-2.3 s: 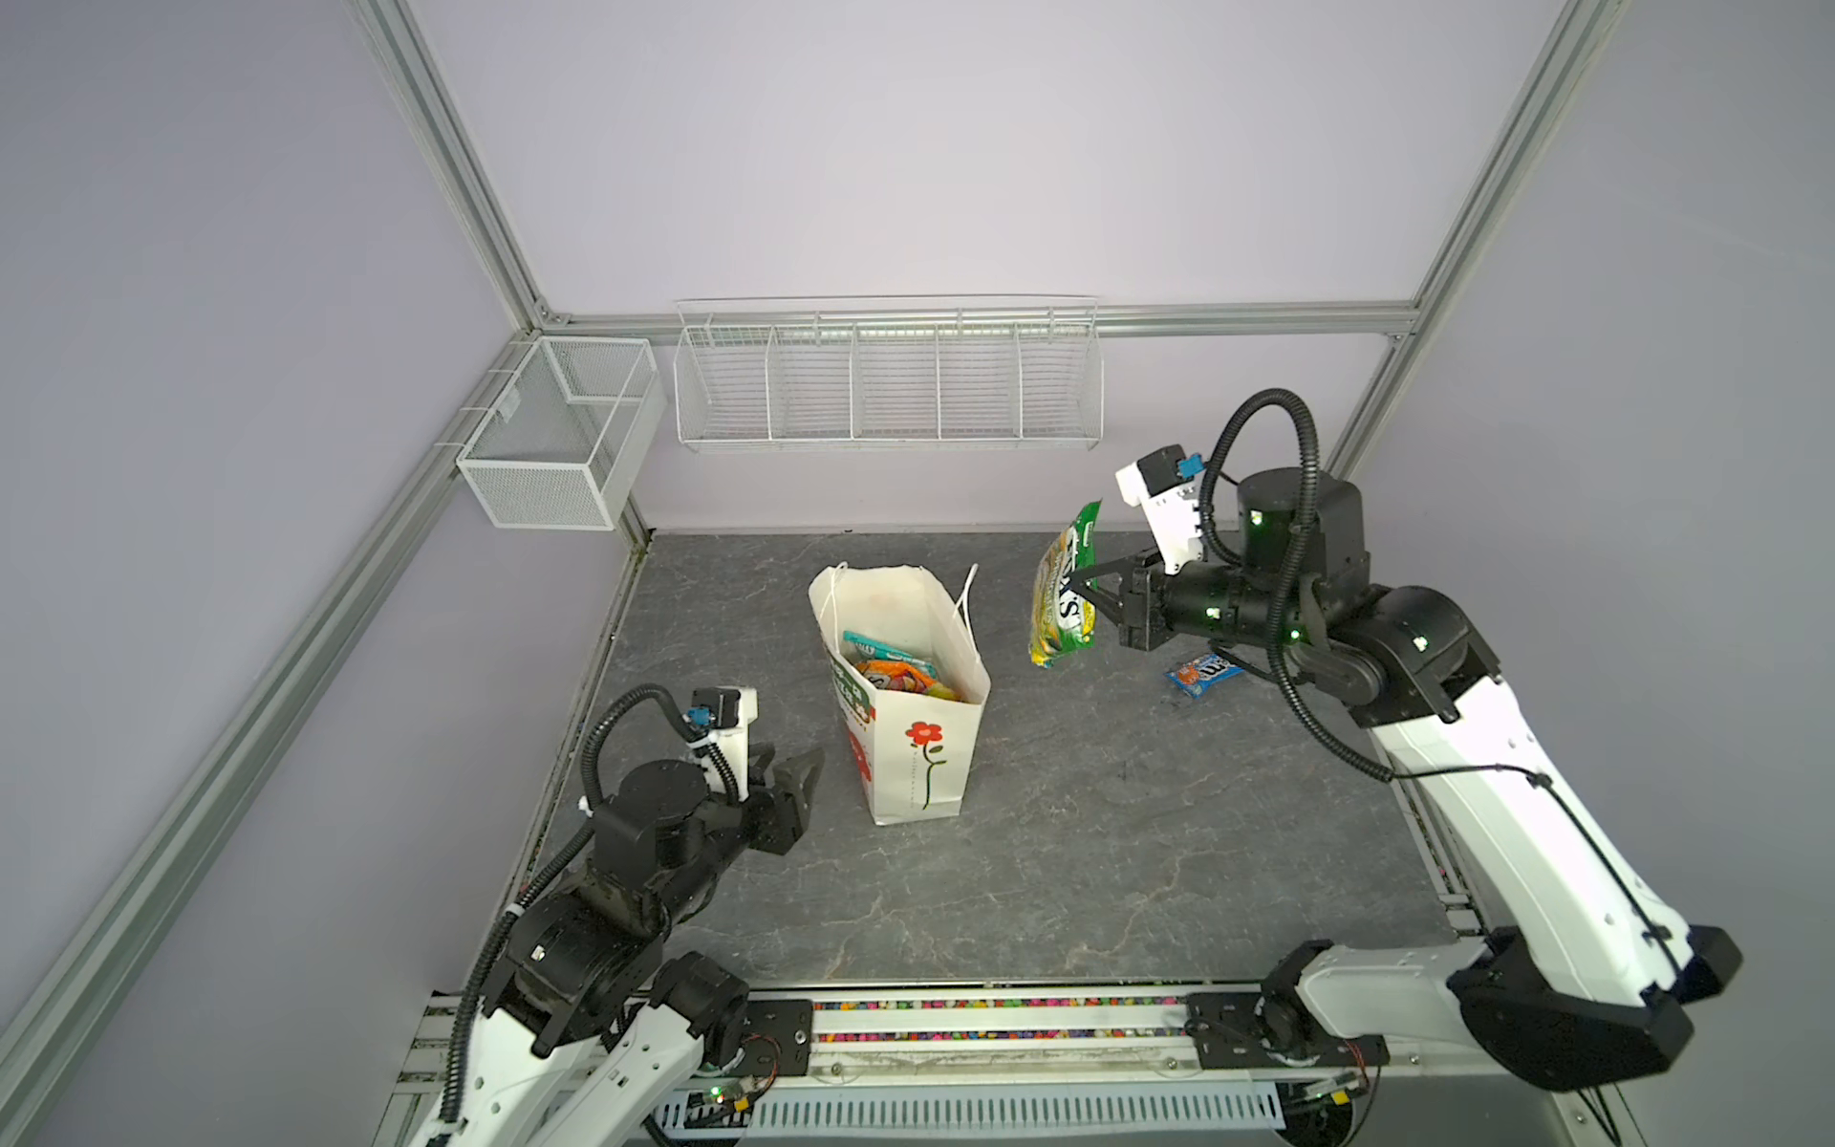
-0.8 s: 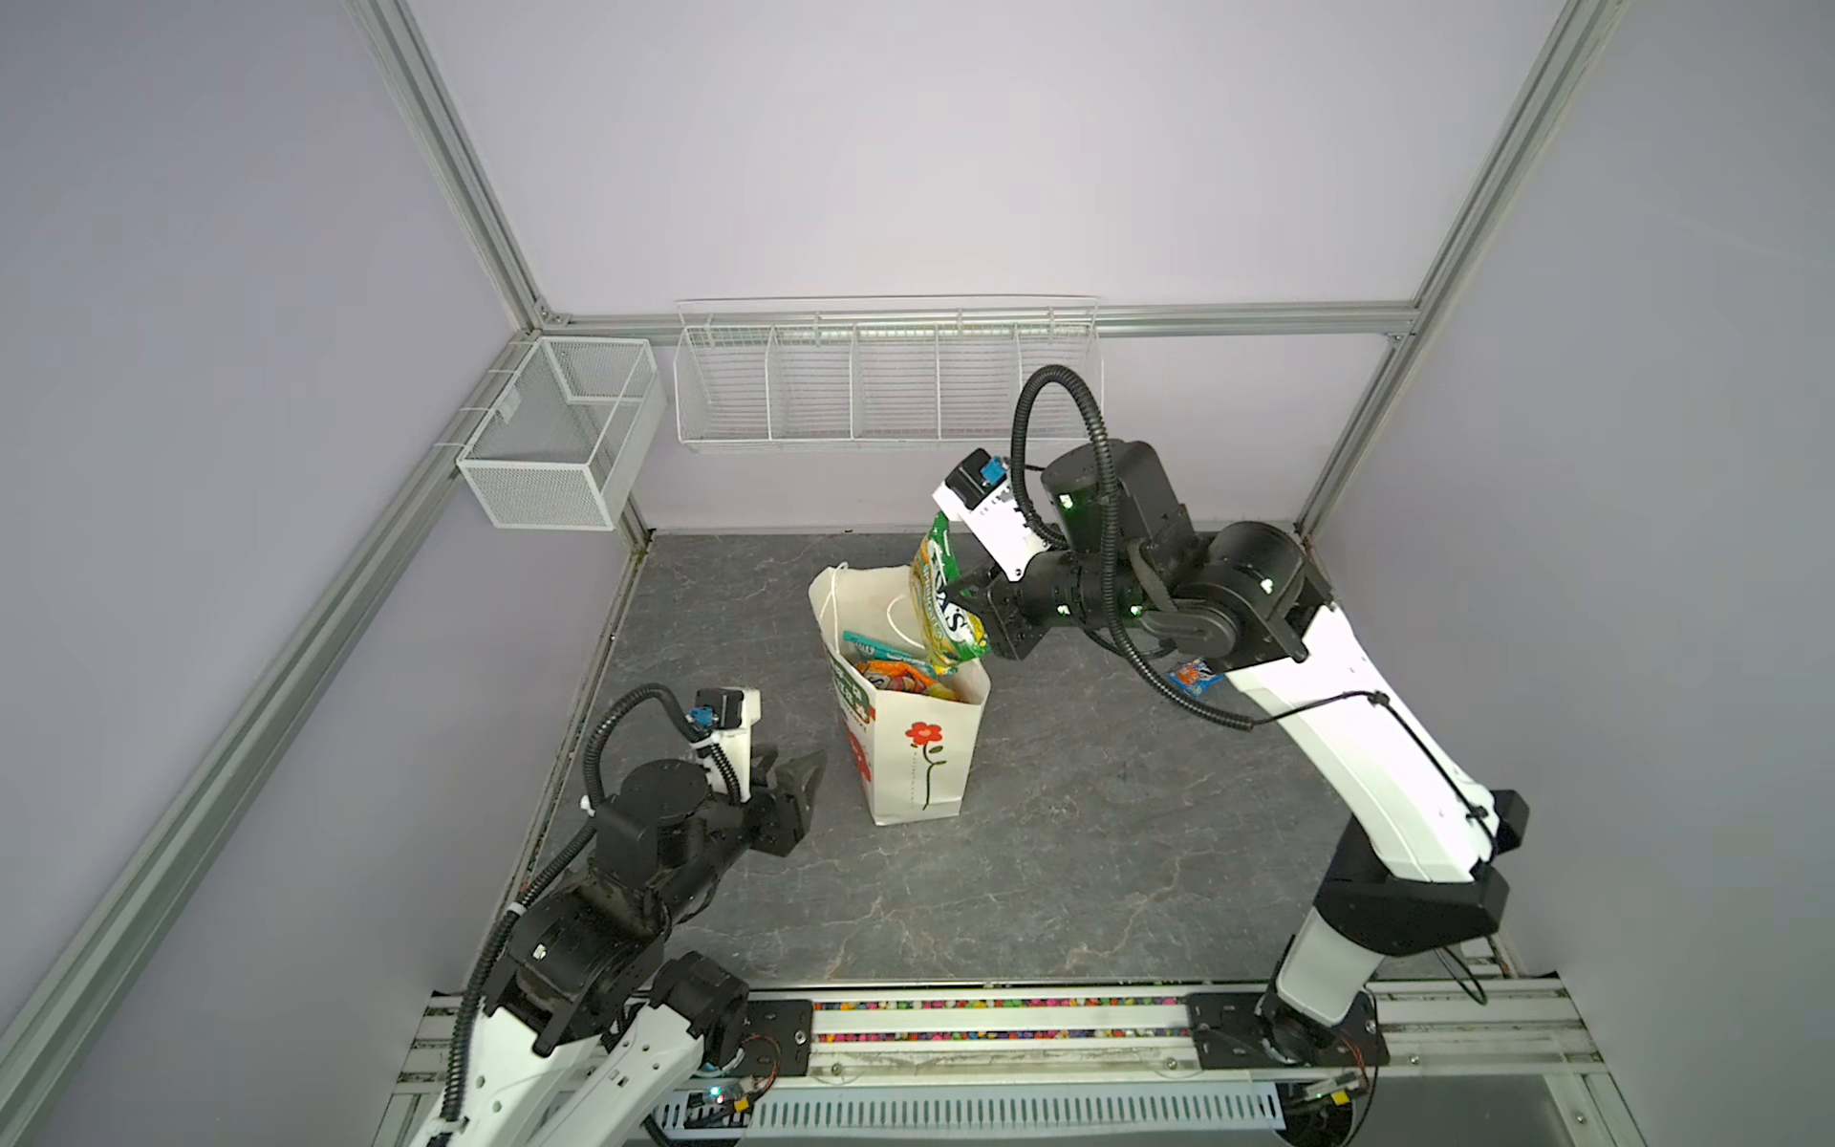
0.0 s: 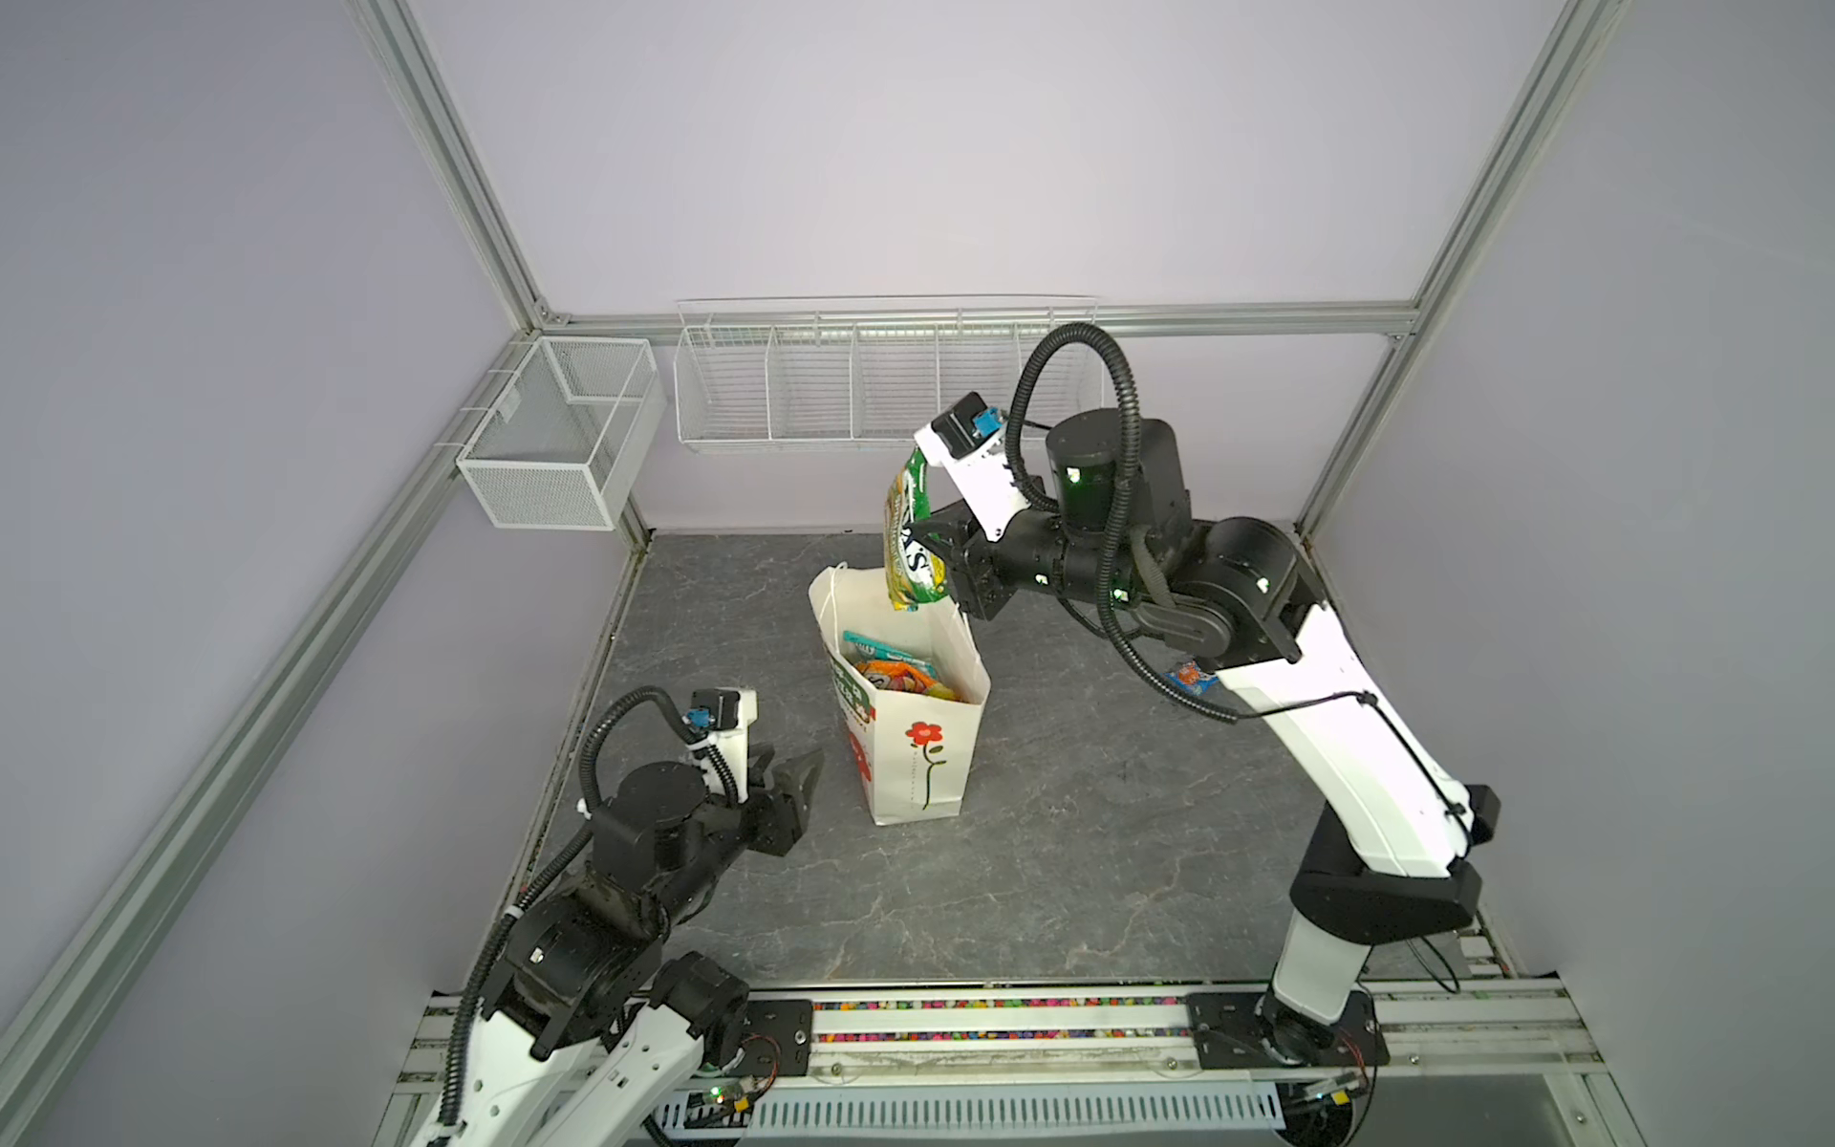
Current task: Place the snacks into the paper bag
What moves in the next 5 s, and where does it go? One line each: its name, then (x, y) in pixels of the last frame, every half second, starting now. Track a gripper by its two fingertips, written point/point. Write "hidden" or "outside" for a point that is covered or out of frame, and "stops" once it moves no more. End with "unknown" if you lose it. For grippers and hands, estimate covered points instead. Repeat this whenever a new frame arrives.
green and yellow candy packet: (912, 533) (893, 550) (896, 570) (909, 588) (920, 600) (920, 602) (916, 612) (909, 665) stops
left gripper: (768, 746)/(820, 751) (770, 747)/(822, 752) (772, 747)/(827, 754) (775, 746)/(830, 754) (777, 746)/(831, 754) (778, 746)/(832, 755) (780, 746)/(834, 757) (783, 748)/(835, 757) (785, 748)/(837, 760) (795, 751)/(844, 766) (802, 752)/(854, 766)
right gripper: (909, 528)/(915, 536) (892, 540)/(898, 549) (892, 560)/(898, 568) (906, 578)/(912, 587) (923, 588)/(929, 597) (923, 590)/(929, 599) (918, 587)/(932, 601) (908, 589)/(950, 625) (920, 607)/(968, 655) (1004, 616)/(1047, 670) (1098, 603)/(1128, 654)

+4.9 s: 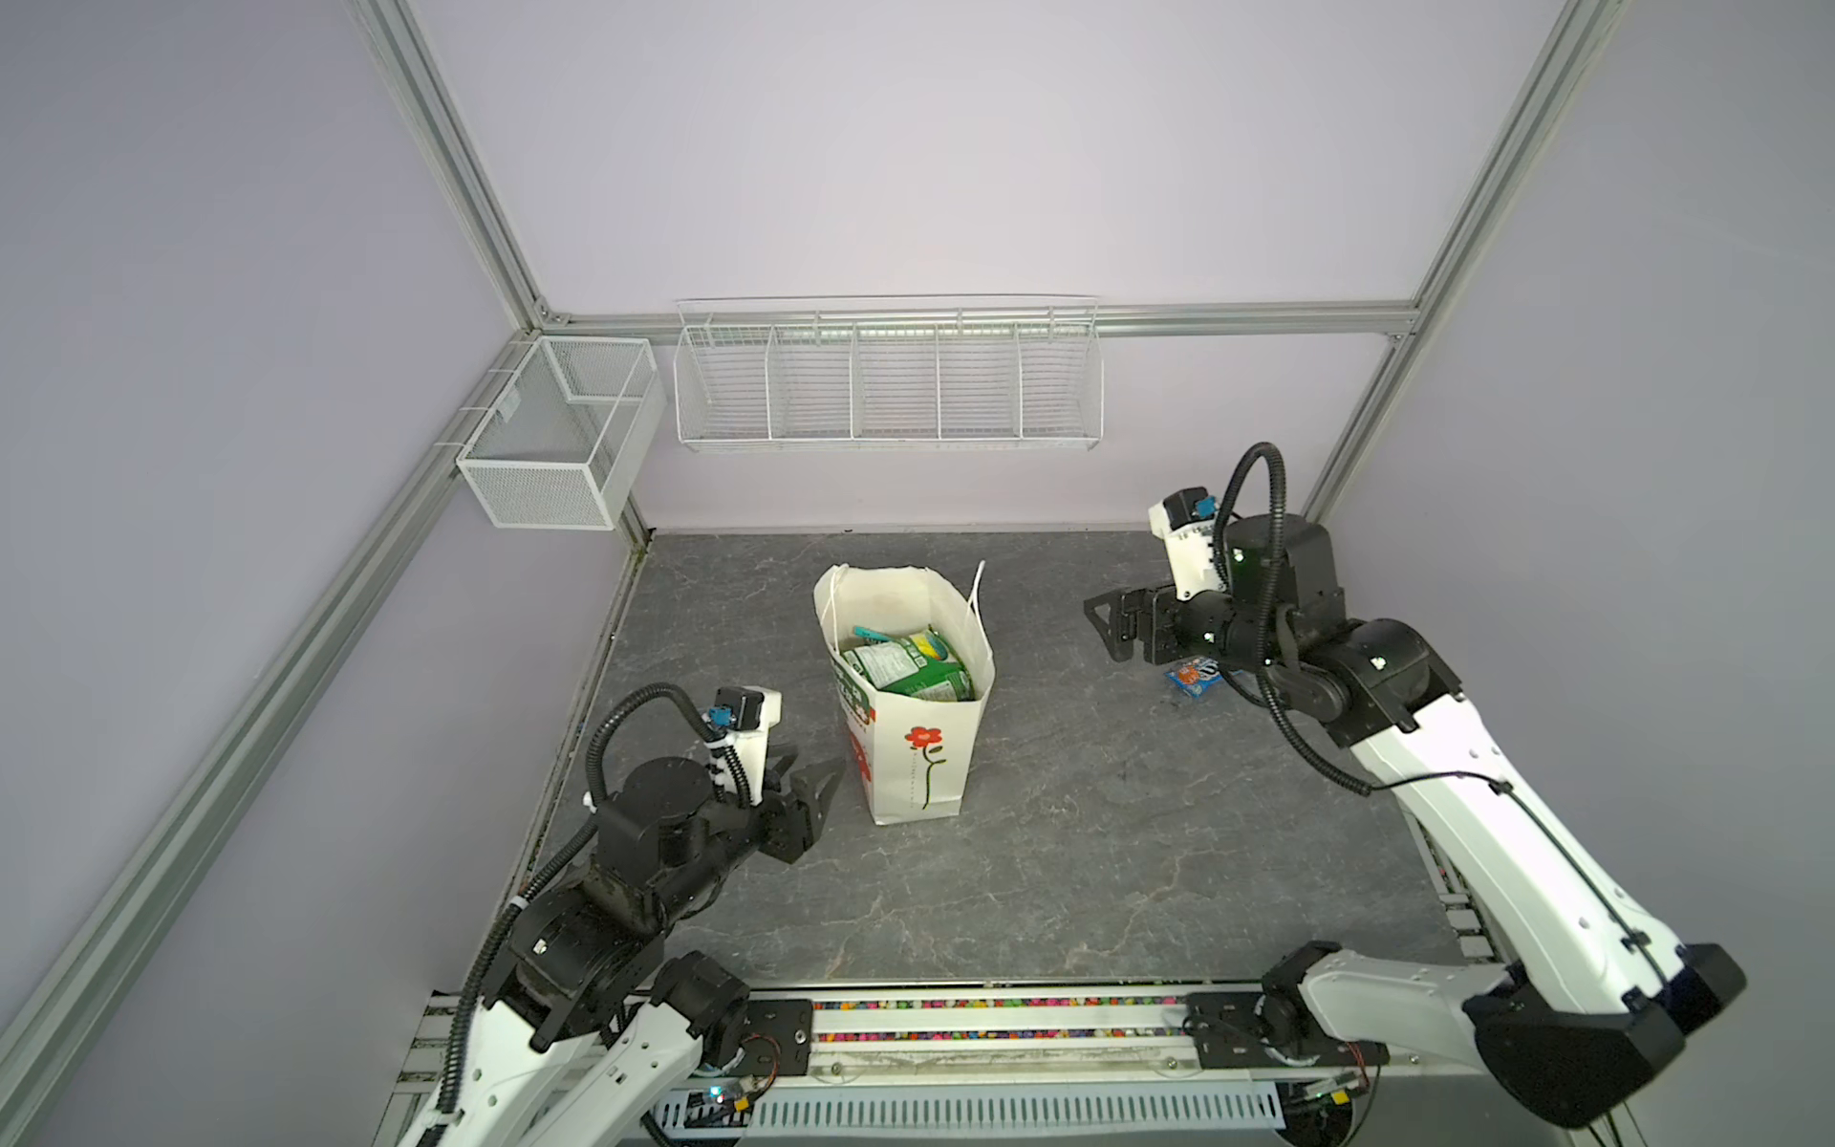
left gripper: (797, 751)/(849, 766) (823, 754)/(875, 768) (857, 746)/(909, 760) (817, 751)/(872, 763) (797, 757)/(852, 766) (786, 752)/(840, 758) stops
right gripper: (1087, 602)/(1118, 657) (1144, 605)/(1167, 642) (1193, 625)/(1216, 654) (1196, 651)/(1239, 682) (1196, 639)/(1236, 677) (1186, 645)/(1231, 680) (1179, 645)/(1225, 680) (1173, 647)/(1218, 683) (1177, 654)/(1214, 687) (1184, 660)/(1206, 683) (1185, 654)/(1196, 666)

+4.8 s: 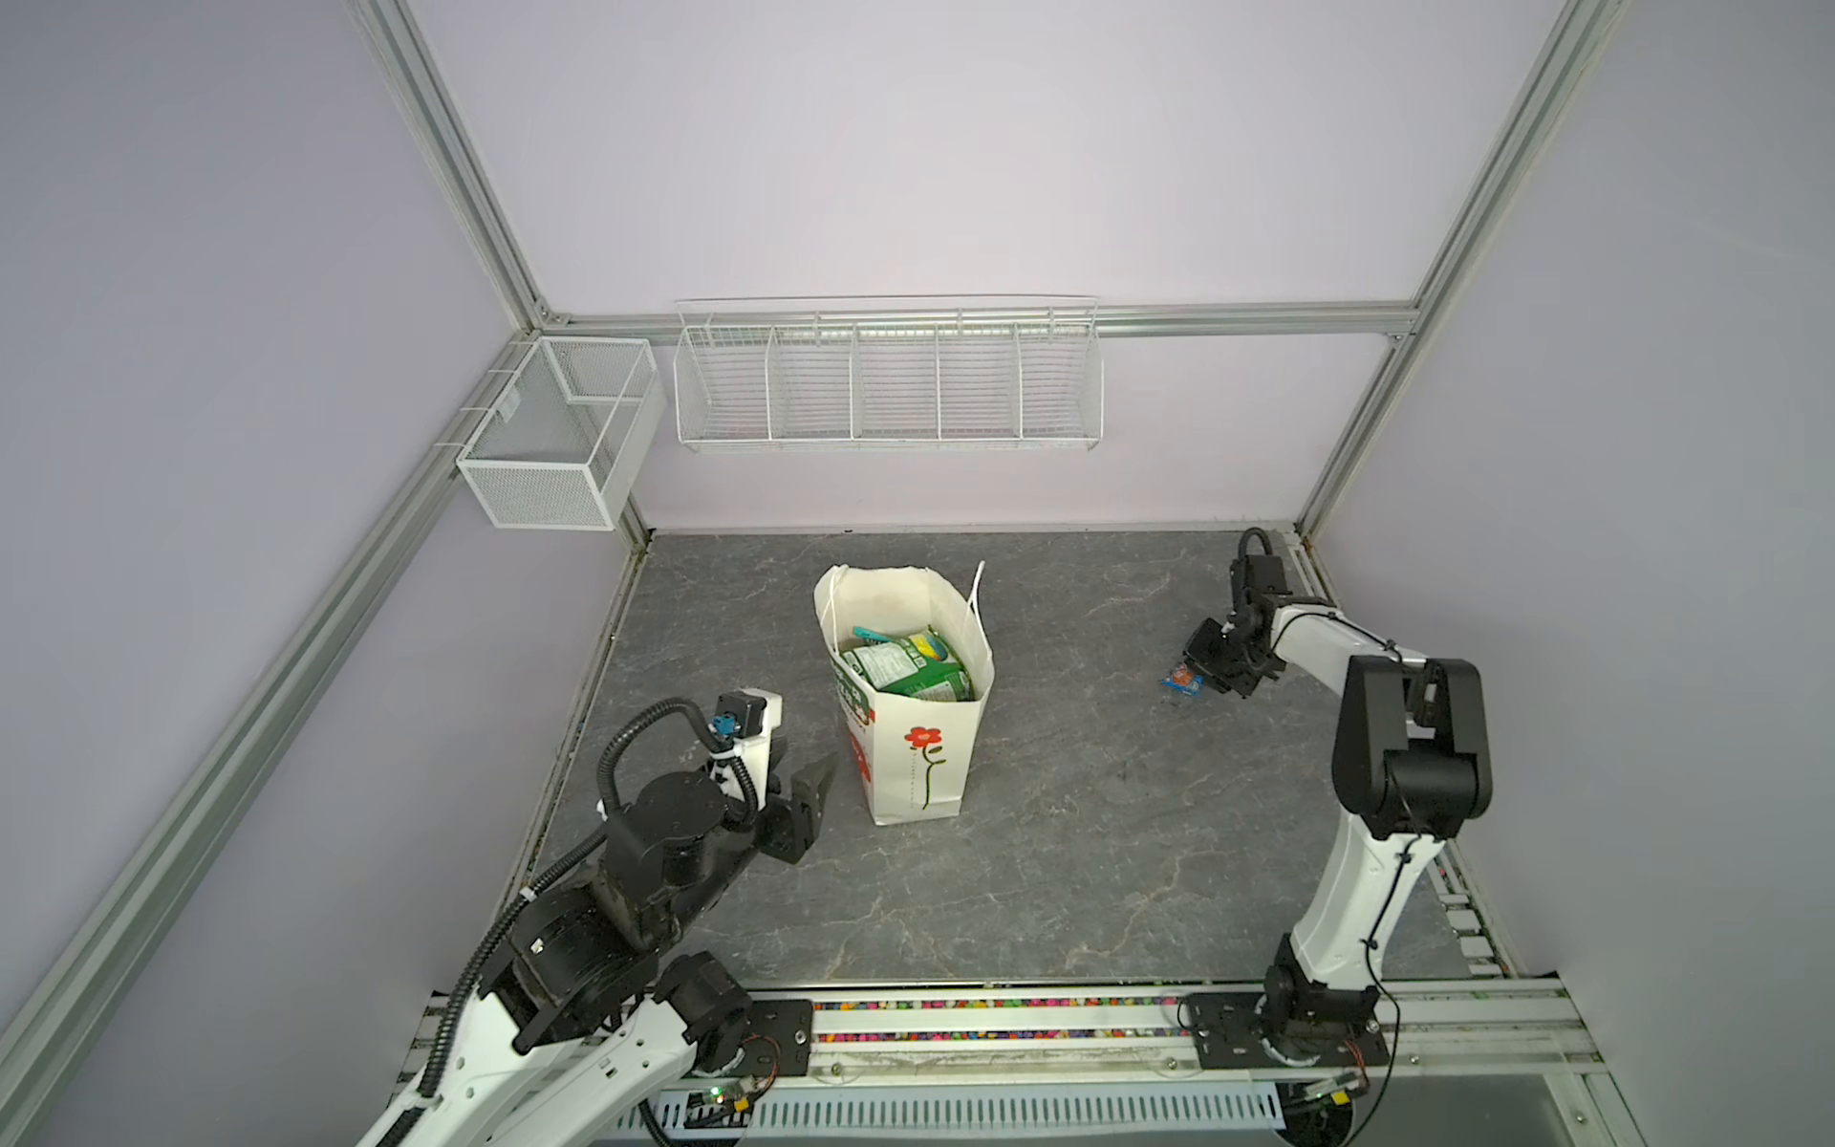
blue M&M's packet: (1196, 674) (1192, 645) (1192, 610) (1201, 551) (1183, 522) (1146, 520) (1110, 519) (1067, 525) (1027, 526) (988, 527) (962, 535)
right gripper: (1187, 665)/(1198, 677) (1182, 638)/(1192, 650) (1181, 607)/(1189, 618) (1191, 564)/(1197, 572) (1172, 536)/(1177, 545) (1138, 536)/(1143, 545) (1104, 536)/(1110, 545) (1061, 545)/(1067, 553) (1023, 546)/(1029, 555) (988, 547)/(993, 555) (964, 555)/(970, 563)

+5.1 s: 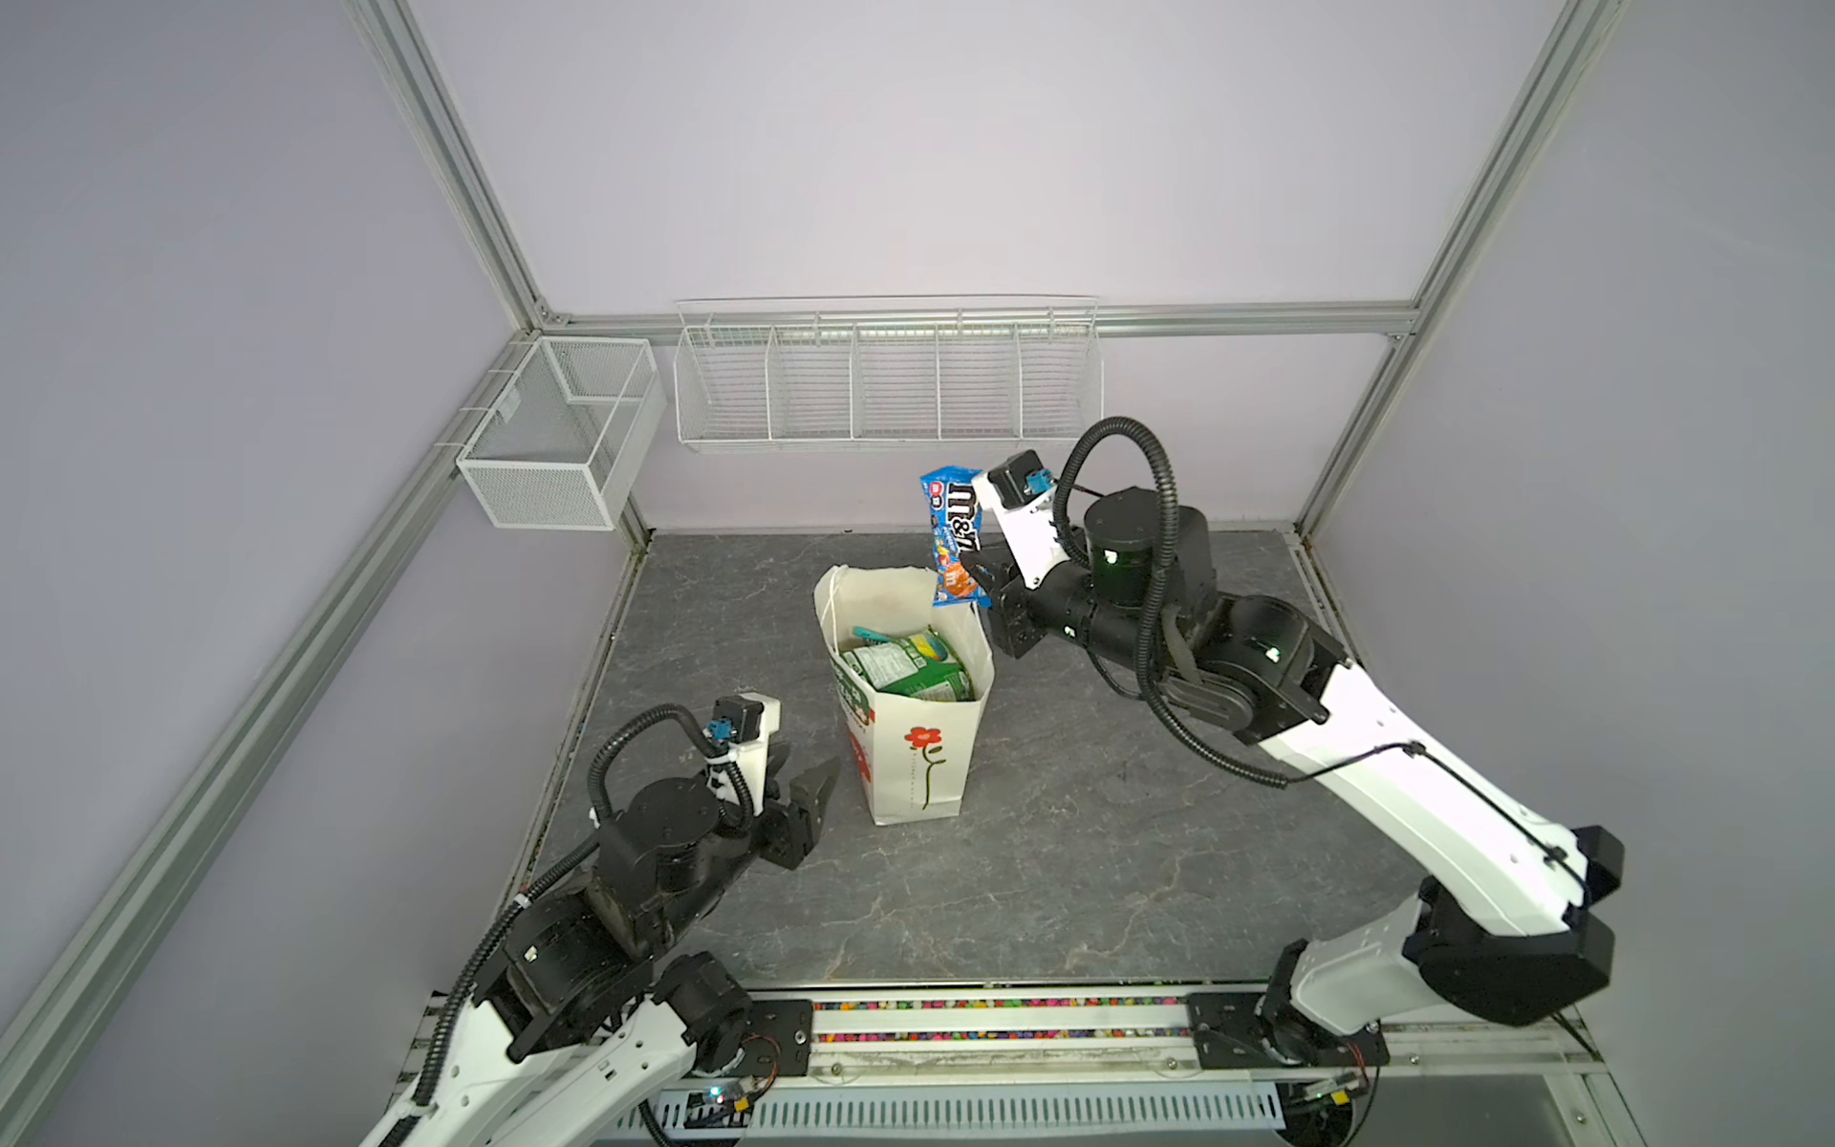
blue M&M's packet: (958, 536) (937, 546) (920, 560) (905, 577) (896, 594) (897, 602) (943, 657) stops
left gripper: (786, 746)/(837, 763) (786, 746)/(837, 763) (786, 746)/(837, 763) (786, 746)/(837, 763) (786, 746)/(837, 763) (786, 746)/(837, 763) (785, 746)/(837, 762) (783, 746)/(834, 760) (777, 743)/(831, 754) (794, 731)/(831, 714) (807, 689)/(838, 705)
right gripper: (960, 556)/(966, 565) (943, 566)/(949, 575) (928, 578)/(934, 586) (914, 592)/(919, 600) (904, 606)/(910, 615) (903, 611)/(912, 617) (901, 613)/(928, 635) (892, 622)/(935, 654) (886, 628)/(935, 665) (912, 608)/(952, 662) (958, 597)/(987, 654)

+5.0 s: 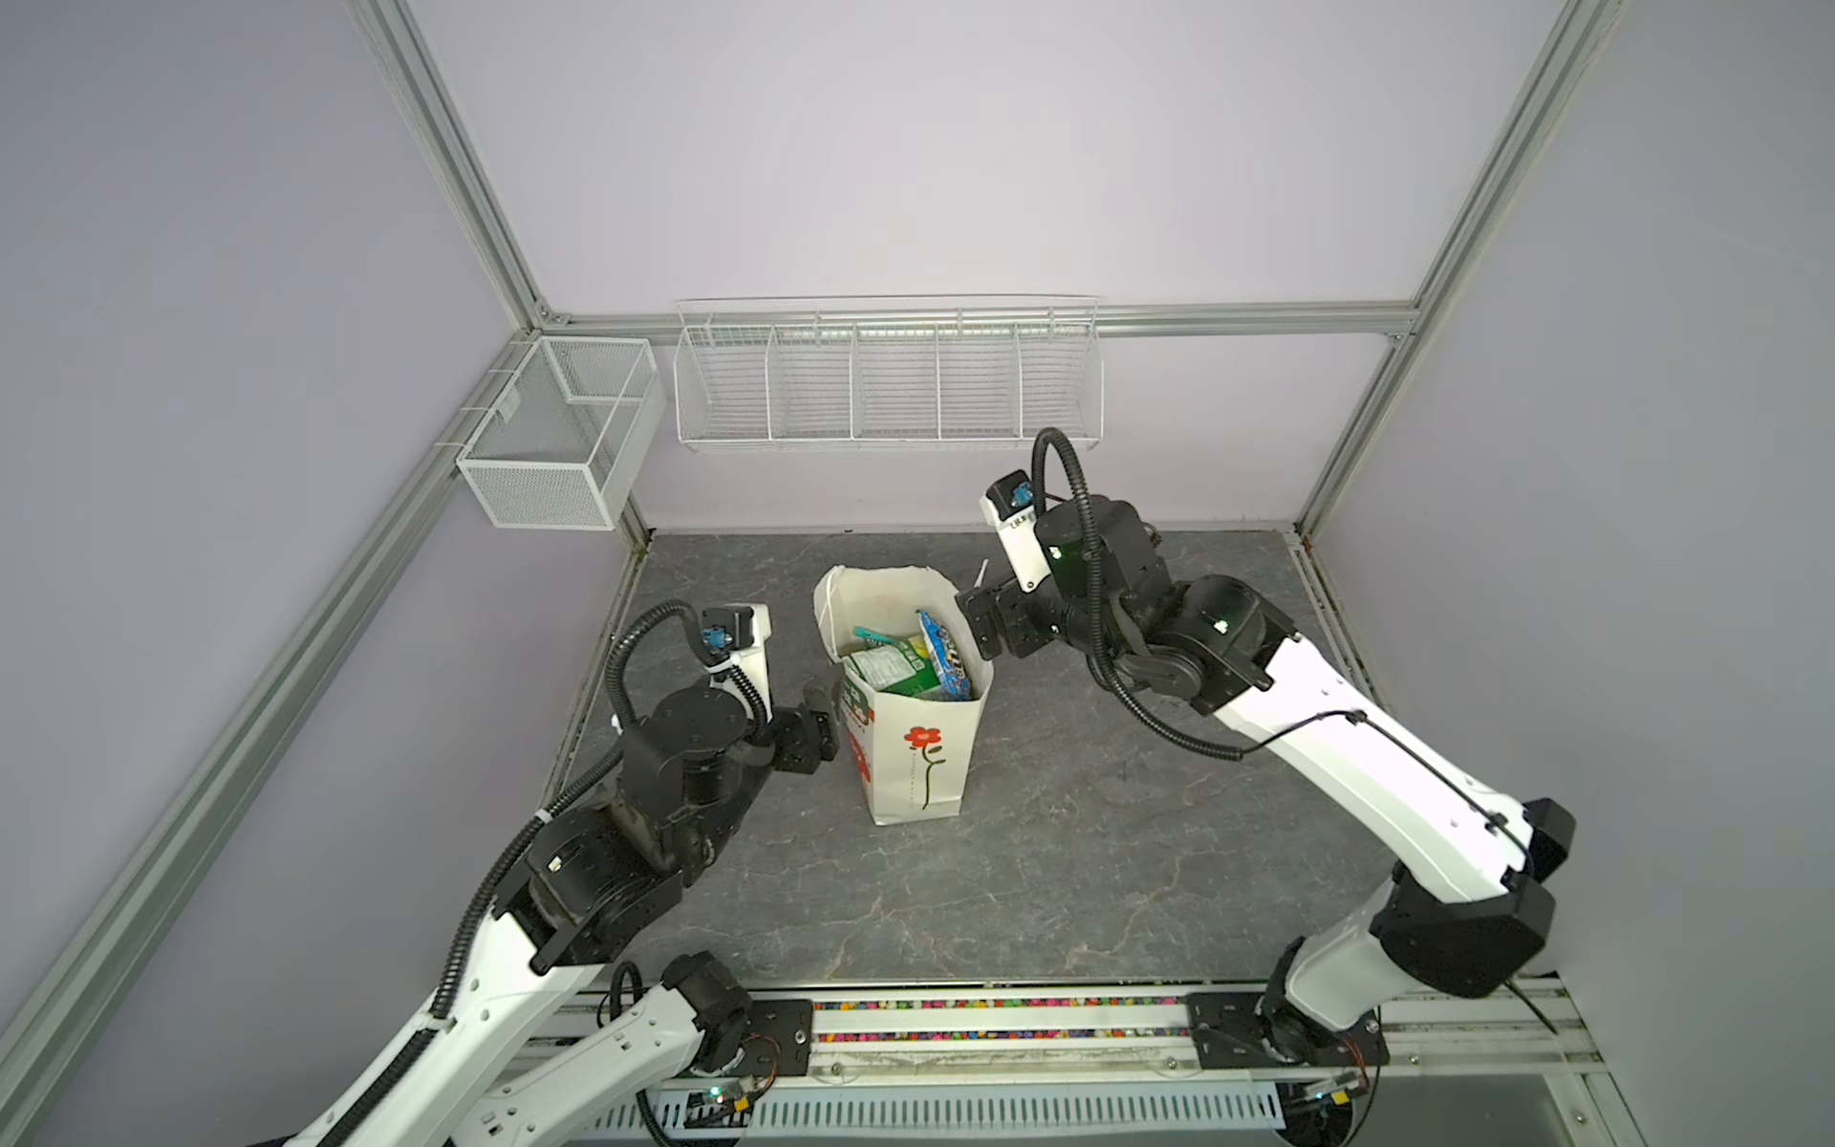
green and yellow candy packet: (900, 668) (900, 668) (900, 668) (900, 668) (900, 665) (937, 664) (993, 671) (1021, 674) stops
blue M&M's packet: (943, 657) (943, 657) (943, 657) (943, 657) (943, 654) (978, 651) (1034, 655) (1061, 660) stops
white paper bag with red flowers: (903, 697) (903, 697) (903, 697) (903, 697) (906, 695) (949, 695) (1006, 700) (1033, 701) stops
left gripper: (806, 697)/(837, 714) (826, 579)/(846, 582) (849, 582)/(860, 591) (858, 582)/(866, 589) (874, 576)/(879, 582) (914, 557)/(919, 563) (965, 534)/(971, 540) (967, 520)/(981, 523) (907, 520)/(937, 517) (850, 551)/(876, 545) (817, 577)/(849, 569)
right gripper: (958, 596)/(986, 654) (966, 608)/(1001, 651) (986, 594)/(1009, 631) (980, 592)/(992, 609) (990, 585)/(996, 593) (1043, 579)/(1049, 588) (1108, 585)/(1114, 594) (1121, 589)/(1134, 618) (1117, 584)/(1139, 642) (1150, 581)/(1165, 645) (1192, 595)/(1196, 664)

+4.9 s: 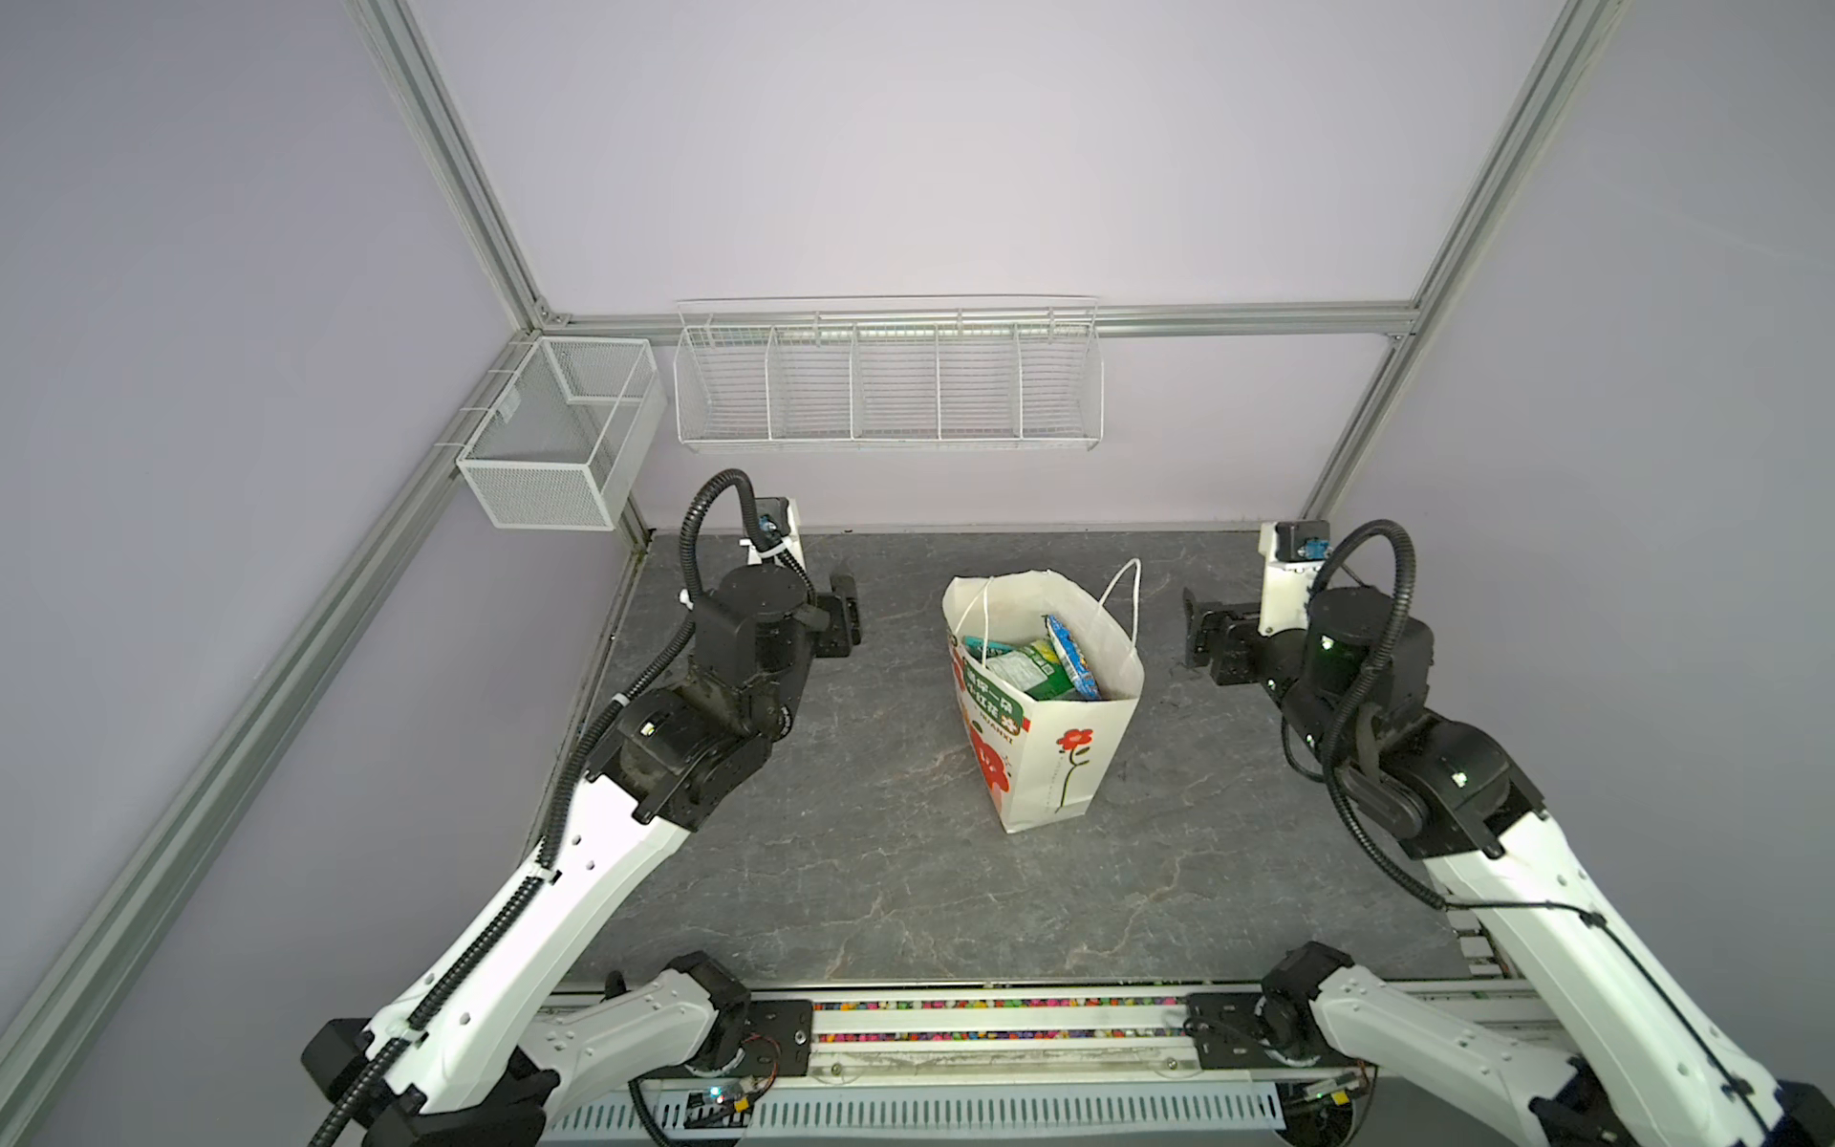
left gripper: (820, 573)/(852, 565) (794, 599)/(834, 594) (705, 642)/(840, 617) (697, 659)/(832, 647) (694, 679)/(829, 674) (693, 700)/(829, 700) (689, 709)/(832, 715) (686, 723)/(829, 734) (688, 734)/(829, 748) (679, 753)/(814, 765) (663, 764)/(793, 766)
right gripper: (1187, 591)/(1193, 660) (1221, 622)/(1219, 691) (1230, 662)/(1227, 734) (1238, 687)/(1229, 755) (1240, 708)/(1228, 774) (1237, 725)/(1222, 789) (1235, 740)/(1219, 801) (1234, 755)/(1217, 816) stops

